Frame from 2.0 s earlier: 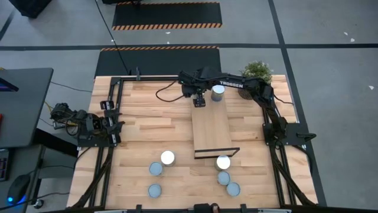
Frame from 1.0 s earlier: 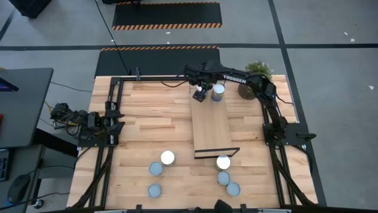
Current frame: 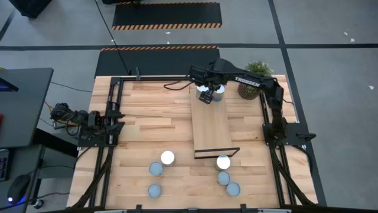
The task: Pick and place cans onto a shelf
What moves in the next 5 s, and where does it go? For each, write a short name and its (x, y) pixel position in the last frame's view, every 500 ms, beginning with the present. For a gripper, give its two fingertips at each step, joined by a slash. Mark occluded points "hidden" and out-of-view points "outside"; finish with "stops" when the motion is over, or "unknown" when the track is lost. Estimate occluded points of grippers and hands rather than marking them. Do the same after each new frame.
robot's left gripper: (125, 115)/(124, 123) (125, 116)/(124, 123) (125, 116)/(124, 123) (125, 116)/(124, 123) (124, 115)/(123, 122) (121, 113)/(122, 121) (119, 112)/(121, 120) stops
robot's right gripper: (209, 96)/(216, 82) (225, 103)/(231, 89) (222, 101)/(225, 87) (227, 102)/(231, 88) (226, 113)/(233, 100) (213, 151)/(211, 133) (214, 176)/(214, 161) (240, 188)/(249, 176) (232, 180)/(241, 166) (220, 171)/(234, 163) (220, 179)/(234, 172)

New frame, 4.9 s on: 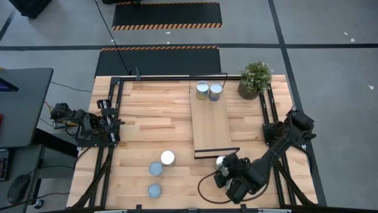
green-label tall can: (221, 164) (217, 171) (214, 172) (212, 174) (212, 173) (210, 171) (203, 167) (198, 153) (205, 134) (213, 115) (216, 109)
short silver can: (224, 180) (221, 196) stops
robot's left gripper: (118, 112)/(120, 119) (118, 112)/(120, 120) (118, 115)/(119, 122) (125, 110)/(125, 117) (126, 111)/(125, 118) (127, 112)/(127, 118) (128, 112)/(128, 119) stops
robot's right gripper: (218, 175)/(231, 167) (221, 173)/(234, 164) (218, 174)/(230, 164) (207, 177)/(220, 169) (210, 178)/(221, 170) (208, 178)/(217, 168) (203, 179)/(207, 164) (198, 162)/(200, 146) (200, 142)/(203, 127) (208, 121)/(212, 109) (211, 116)/(215, 105)

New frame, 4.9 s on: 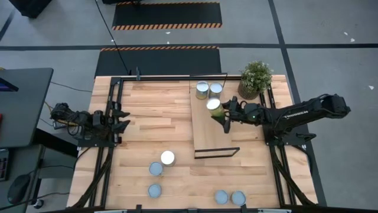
robot's left gripper: (130, 114)/(130, 120) (130, 113)/(129, 120) (130, 114)/(130, 120) (133, 115)/(133, 122) (143, 107)/(144, 112) (160, 102)/(162, 107) (182, 102)/(184, 107) (198, 102)/(200, 107) (203, 103)/(205, 108) (200, 104)/(202, 110) (198, 107)/(199, 112)

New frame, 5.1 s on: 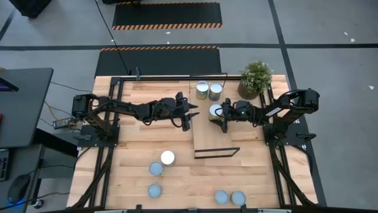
green-label tall can: (216, 113) (216, 112) (216, 111) (216, 112) (216, 111) (217, 109) (217, 106) stops
robot's left gripper: (198, 107)/(199, 112) (198, 107)/(199, 112) (198, 107)/(199, 112) (198, 107)/(199, 113) (198, 107)/(199, 113) (198, 107)/(199, 113) (199, 106)/(200, 112) (200, 112)/(201, 118) (192, 134)/(191, 141) (182, 146)/(182, 152) (177, 153)/(178, 159)
robot's right gripper: (210, 120)/(212, 109) (211, 118)/(214, 106) (213, 115)/(216, 103) (211, 113)/(214, 99) (210, 118)/(212, 103) (212, 111)/(215, 98) (213, 108)/(215, 95) (213, 108)/(216, 95) (206, 110)/(209, 95) (212, 116)/(215, 98) (224, 121)/(226, 104)

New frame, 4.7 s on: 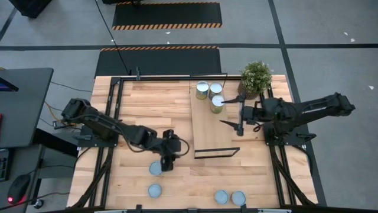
pale-label tall can: hidden hidden hidden (168, 159) hidden hidden hidden hidden hidden hidden (198, 109)
robot's left gripper: (180, 152)/(180, 158) (173, 152)/(175, 158) (163, 158)/(167, 169) (154, 157)/(160, 167) (155, 153)/(164, 167) (161, 152)/(170, 165) (165, 151)/(173, 163) (165, 151)/(172, 162) (168, 135)/(174, 145) (184, 107)/(189, 119) (193, 103)/(198, 113)

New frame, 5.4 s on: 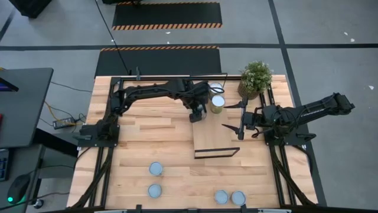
pale-label tall can: (200, 111) (199, 112) hidden hidden hidden hidden hidden hidden hidden hidden (165, 109)
robot's left gripper: (196, 105)/(199, 116) (196, 107)/(198, 119) (197, 107)/(197, 120) (199, 104)/(197, 118) (196, 102)/(195, 115) (194, 99)/(194, 112) (191, 98)/(192, 111) (190, 97)/(192, 110) (189, 97)/(190, 111) (193, 98)/(194, 112) (179, 105)/(181, 117)

